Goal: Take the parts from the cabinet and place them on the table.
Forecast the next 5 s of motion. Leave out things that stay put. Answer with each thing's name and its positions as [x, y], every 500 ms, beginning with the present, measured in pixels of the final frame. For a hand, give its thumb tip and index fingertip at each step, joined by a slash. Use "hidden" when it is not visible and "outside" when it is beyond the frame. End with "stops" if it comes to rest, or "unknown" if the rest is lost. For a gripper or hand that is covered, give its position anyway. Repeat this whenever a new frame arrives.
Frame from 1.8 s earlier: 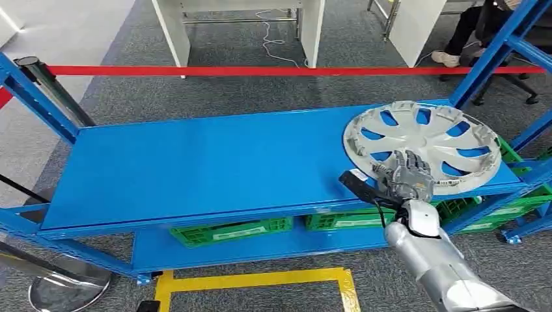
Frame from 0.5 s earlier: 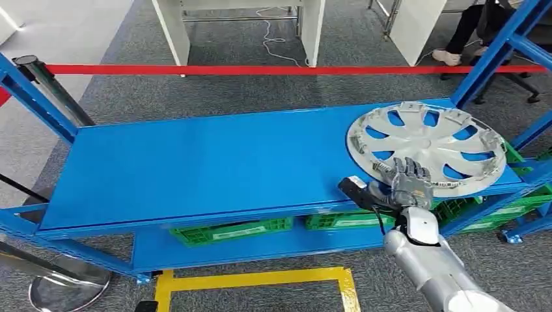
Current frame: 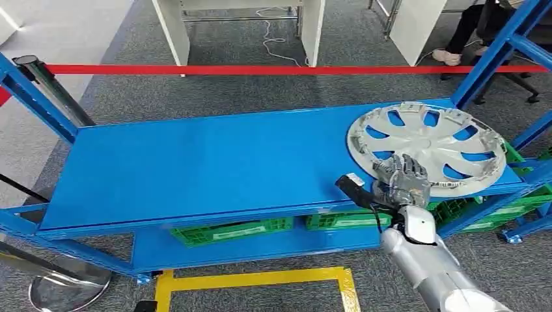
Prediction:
silver hubcap: [426, 148] [426, 148] [429, 154] [433, 159] [438, 165] [439, 167] [432, 165] [430, 159] [429, 135] [423, 111] [411, 119]
right robot hand: [375, 169]/[395, 155] [375, 169]/[395, 155] [374, 173]/[392, 163] [373, 175]/[391, 168] [374, 176]/[392, 170] [373, 175]/[390, 169] [367, 170]/[386, 164] [366, 165]/[384, 159] [361, 148]/[379, 142] [349, 136]/[366, 131] [341, 147]/[359, 140]

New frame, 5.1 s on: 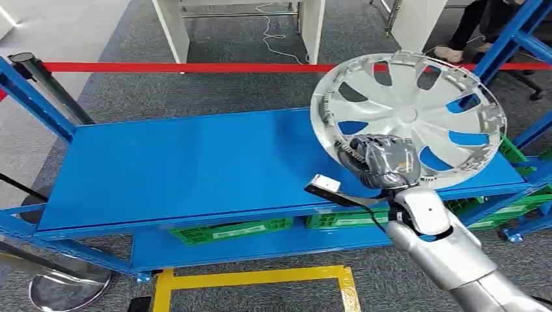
silver hubcap: [409, 121] [385, 135] [394, 153] [404, 164] [401, 169] [402, 166] [407, 159] [401, 160] [394, 161] [388, 163] [386, 167]
right robot hand: [340, 149]/[357, 142] [336, 166]/[352, 156] [339, 179]/[356, 168] [345, 187]/[362, 177] [348, 192]/[364, 183] [348, 191]/[364, 181] [346, 184]/[362, 174] [342, 184]/[358, 174] [339, 184]/[354, 175] [336, 186]/[351, 176] [334, 188]/[349, 179]

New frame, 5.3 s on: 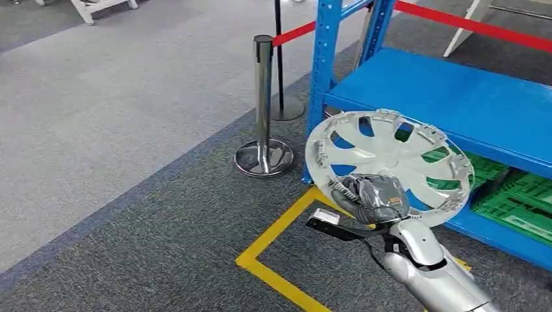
silver hubcap: [390, 170] [373, 166] [359, 153] [347, 143] [336, 139] [330, 138] [319, 140] [304, 141] [308, 141] [311, 141] [313, 142]
right robot hand: [333, 189]/[348, 181] [330, 194]/[345, 184] [315, 182]/[328, 171] [302, 175]/[314, 162] [292, 173]/[304, 159] [288, 174]/[300, 159] [282, 176]/[294, 162] [269, 178]/[282, 164] stops

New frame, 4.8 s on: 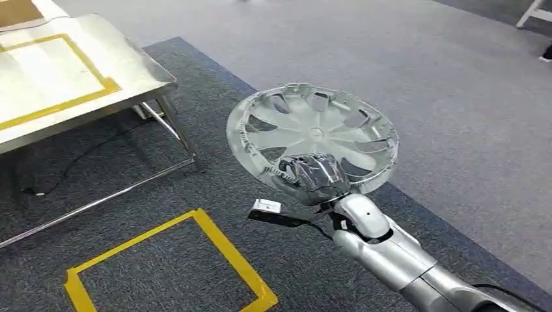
silver hubcap: [312, 141] [315, 144] [319, 144] [324, 139] [333, 133] [345, 129] [353, 127] [357, 125] [358, 125] [358, 123] [347, 118]
right robot hand: [271, 178]/[284, 165] [272, 180]/[284, 166] [274, 180]/[286, 167] [277, 178]/[290, 166] [281, 175]/[295, 164] [289, 175]/[305, 163] [295, 175]/[314, 163] [296, 173]/[317, 163] [297, 171]/[317, 161] [296, 169]/[316, 160] [285, 164]/[304, 153]

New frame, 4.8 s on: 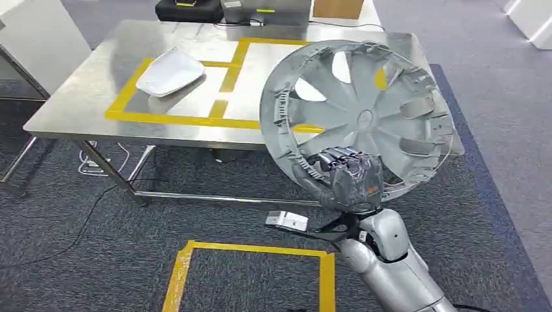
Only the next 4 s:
silver hubcap: [356, 122] [334, 112] [312, 105] [313, 121] [320, 130] [322, 129] [324, 128] [318, 125] [311, 123]
right robot hand: [294, 168]/[314, 159] [273, 157]/[289, 146] [255, 146]/[269, 133] [263, 148]/[273, 136] [268, 143]/[278, 128] [264, 127]/[274, 107] [260, 111]/[271, 87] [321, 151]/[333, 124] [397, 205]/[413, 177]

